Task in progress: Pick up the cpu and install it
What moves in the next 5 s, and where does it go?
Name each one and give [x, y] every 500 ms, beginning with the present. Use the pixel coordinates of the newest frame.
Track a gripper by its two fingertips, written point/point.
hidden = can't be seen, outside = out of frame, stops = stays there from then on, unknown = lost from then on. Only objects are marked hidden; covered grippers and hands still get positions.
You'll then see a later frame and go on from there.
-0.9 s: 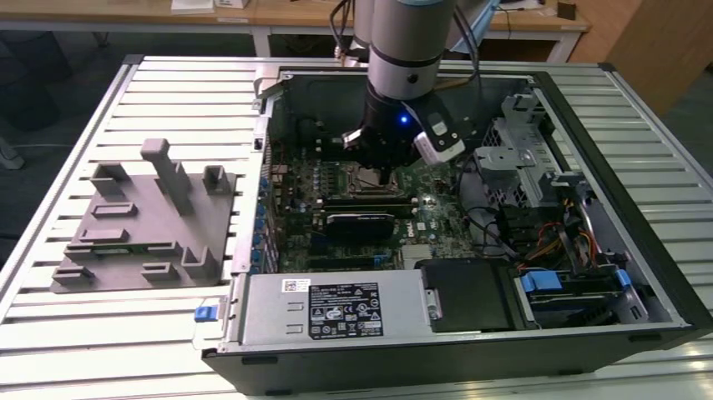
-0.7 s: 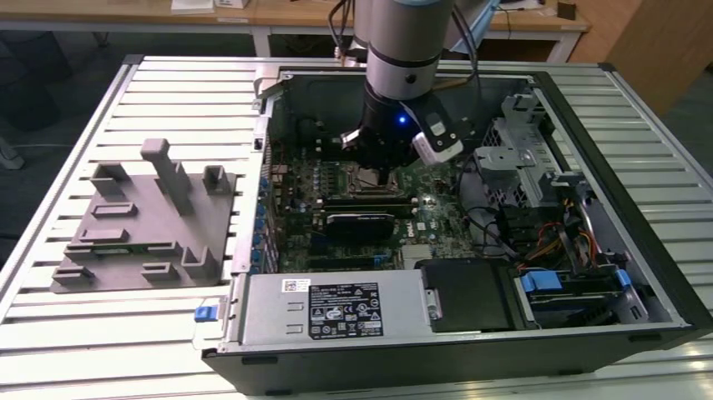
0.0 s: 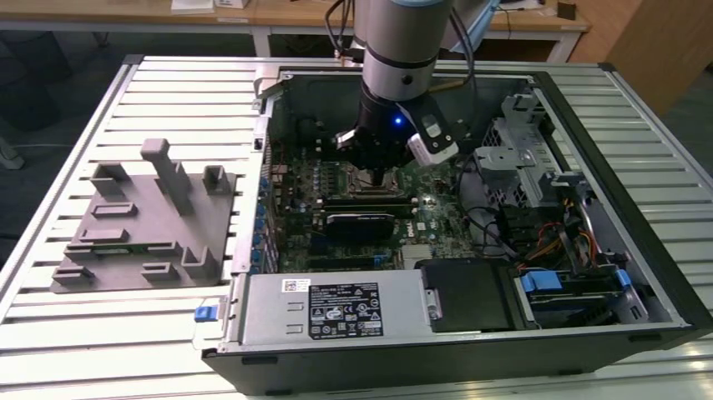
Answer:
gripper: [375, 188]/[375, 188] [371, 190]/[371, 190] [366, 192]/[366, 192] [365, 195]/[365, 195] [365, 195]/[364, 195] [362, 196]/[362, 196] [360, 197]/[360, 197] [360, 198]/[359, 198] stops

